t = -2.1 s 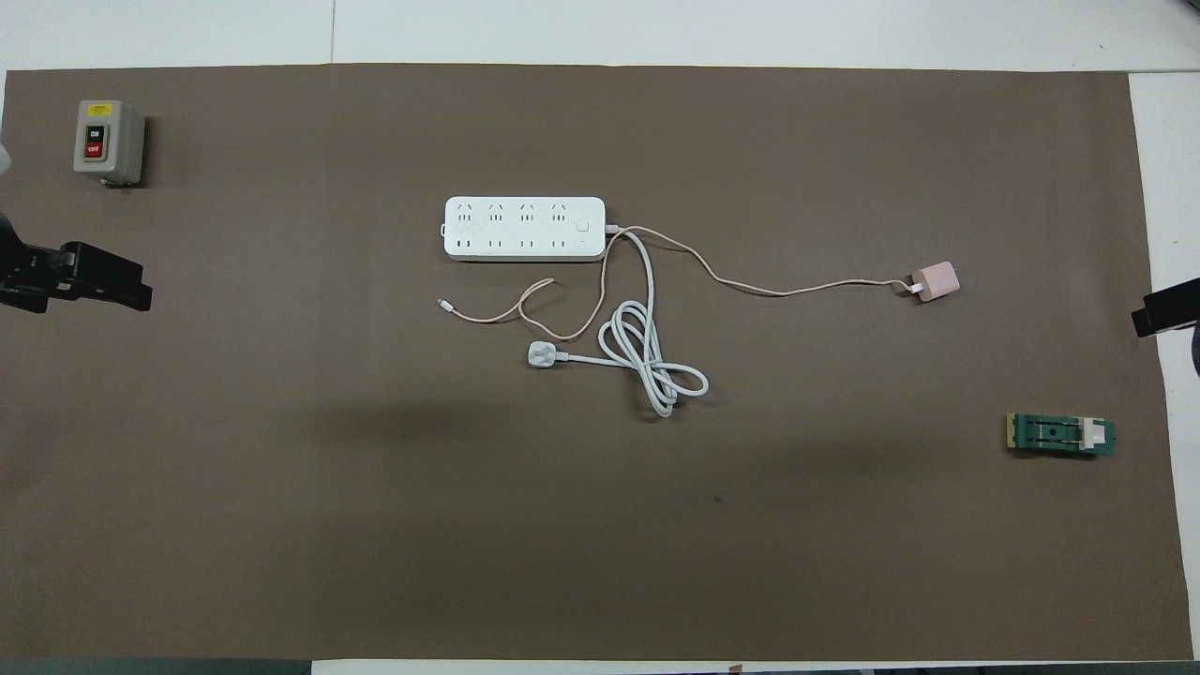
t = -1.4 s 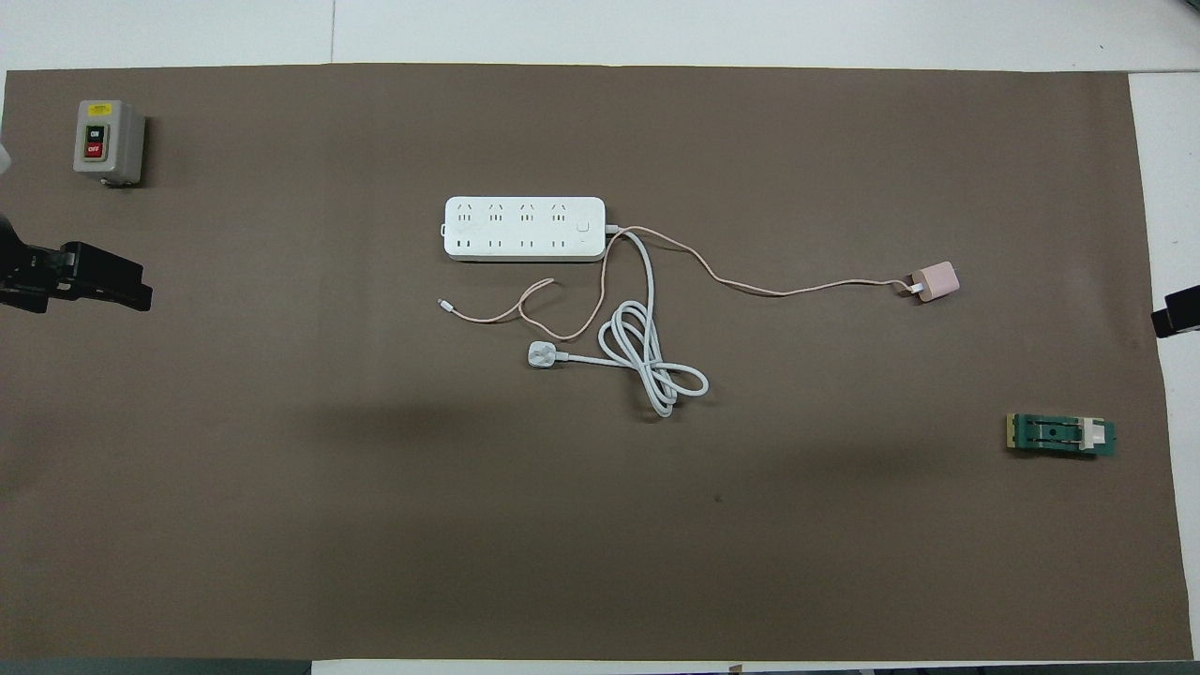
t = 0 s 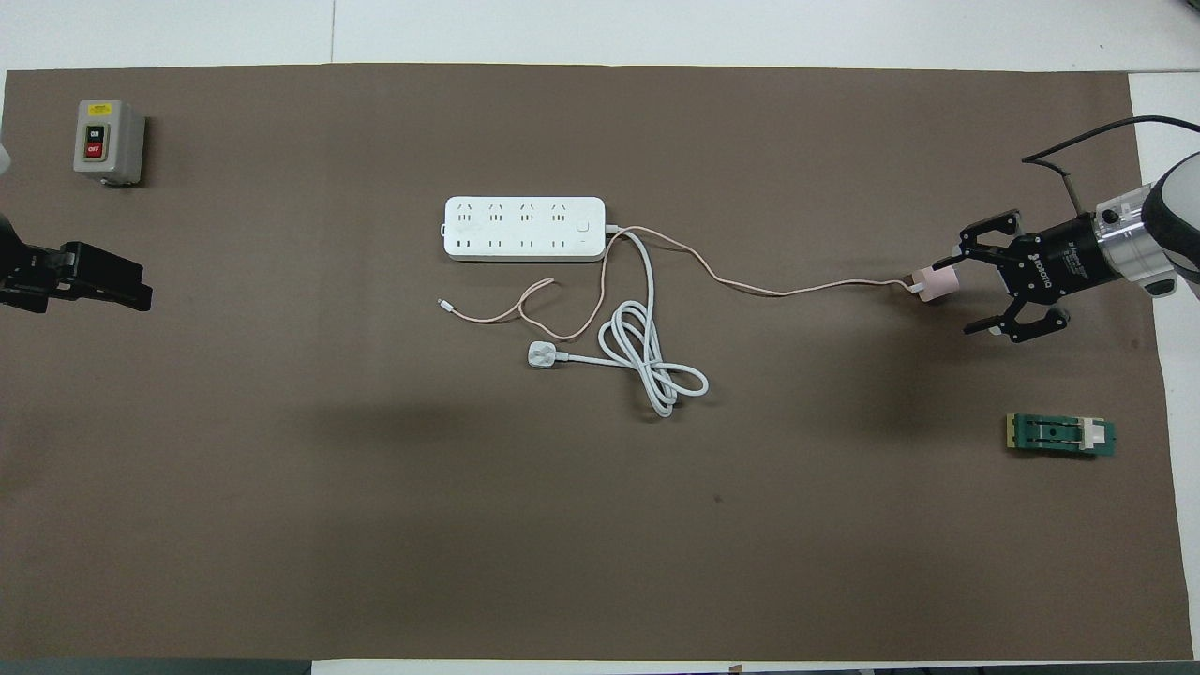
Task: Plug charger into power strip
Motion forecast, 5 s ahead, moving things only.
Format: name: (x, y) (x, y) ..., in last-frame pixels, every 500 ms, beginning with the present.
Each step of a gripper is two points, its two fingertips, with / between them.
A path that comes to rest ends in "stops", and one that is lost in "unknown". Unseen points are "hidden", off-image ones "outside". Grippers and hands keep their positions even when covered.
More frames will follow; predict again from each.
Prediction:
pink charger: (936, 281) (936, 281) (936, 281) (936, 281) (937, 285) (936, 285) (886, 256) (794, 213) (629, 190) (523, 217) (480, 239)
robot's left gripper: (139, 299)/(40, 302) (139, 299)/(40, 302) (139, 299)/(40, 302) (139, 299)/(40, 302) (139, 299)/(40, 302) (142, 291)/(45, 293) (199, 255)/(139, 277) (284, 239)/(268, 277) (346, 203)/(355, 250) (383, 197)/(404, 240) (411, 211)/(432, 250)
robot's right gripper: (958, 324)/(930, 266) (955, 309)/(930, 252) (947, 307)/(920, 254) (952, 308)/(928, 256) (947, 302)/(929, 264) (945, 299)/(930, 269) (930, 275)/(915, 242) (799, 232)/(788, 194) (634, 216)/(631, 177) (522, 245)/(519, 204) (487, 264)/(483, 223)

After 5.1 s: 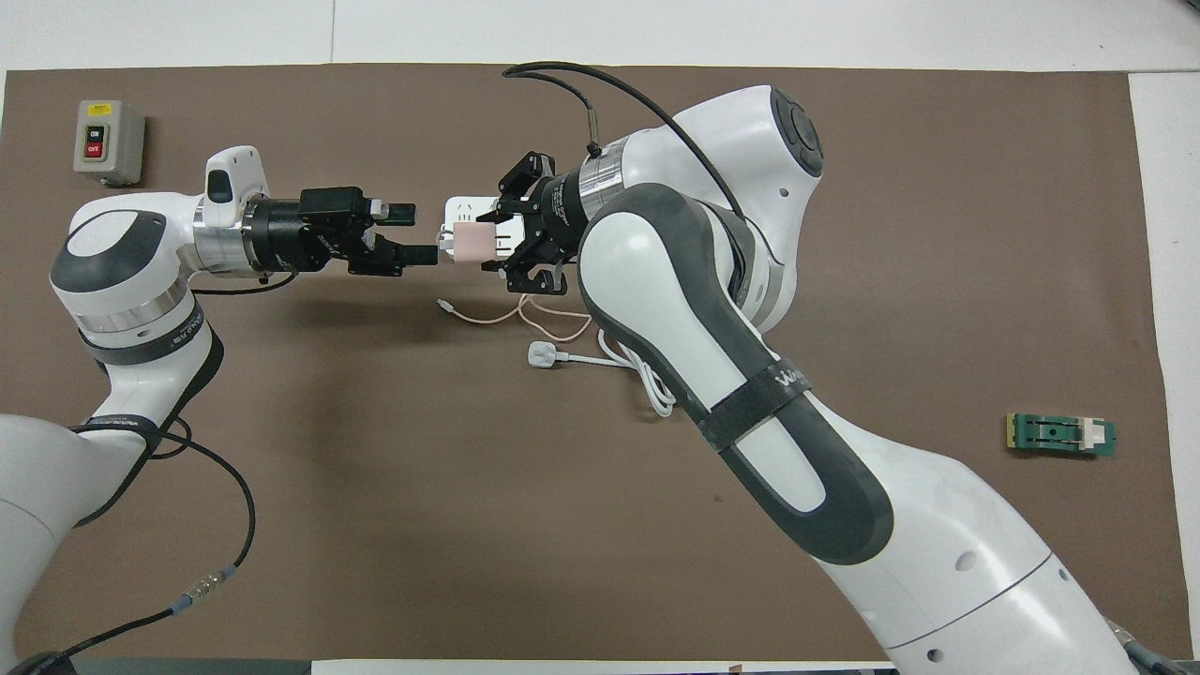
pink charger: (474, 242) (475, 242) (476, 242) (476, 242) (456, 244) (397, 251) (378, 263) hidden hidden hidden hidden
robot's left gripper: (413, 214)/(434, 252) (440, 229)/(453, 251) (465, 240)/(474, 259) (482, 249)/(485, 255) (468, 259)/(468, 263) (385, 265)/(379, 260) (370, 280)/(360, 269) (447, 255)/(436, 234) (427, 210)/(425, 186) (432, 232)/(433, 209) (448, 254)/(449, 232)
robot's right gripper: (487, 265)/(483, 224) (487, 265)/(484, 224) (487, 265)/(484, 224) (489, 266)/(485, 225) (492, 275)/(491, 208) (541, 236)/(544, 154) (698, 211)/(687, 118) (888, 243)/(837, 166) (1075, 237)/(984, 207) outside/(1113, 281) outside/(1101, 308)

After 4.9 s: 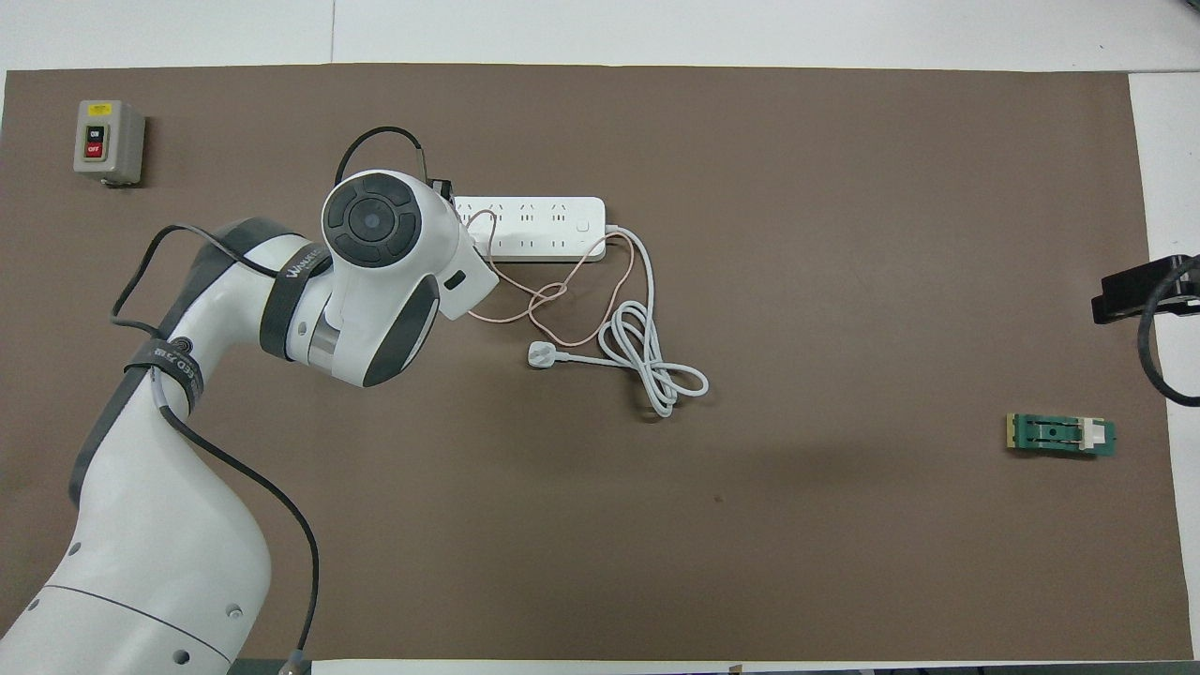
robot's left gripper: (447, 254)/(448, 231) (449, 256)/(449, 234) (451, 253)/(450, 230) (452, 253)/(450, 231) (453, 252)/(450, 231) (452, 250)/(452, 229) (453, 250)/(453, 229) (481, 265)/(481, 217) (465, 249)/(461, 183) (416, 243)/(393, 169) (310, 254)/(259, 187)

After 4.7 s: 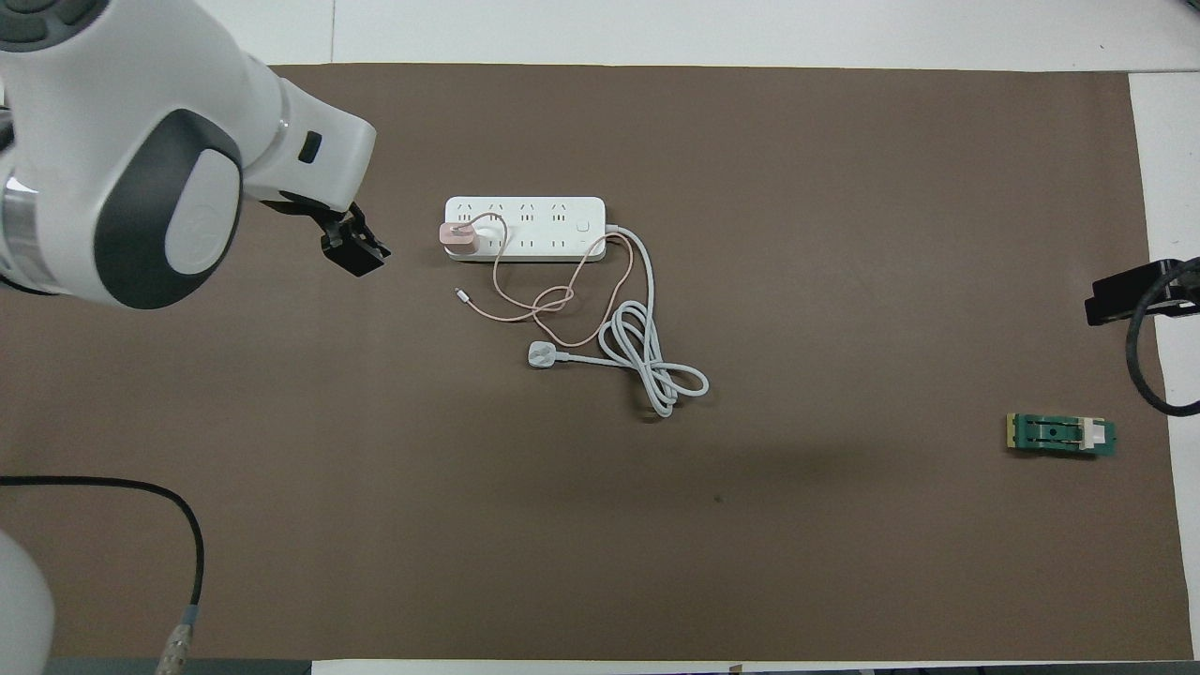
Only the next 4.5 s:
robot's left gripper: (377, 250)/(342, 176) (265, 260)/(207, 197) (165, 289)/(83, 244) (164, 272)/(59, 281) (155, 315)/(46, 326) (138, 343)/(29, 354) (138, 337)/(29, 347) (140, 331)/(32, 341) (135, 329)/(29, 337) (149, 328)/(45, 334)

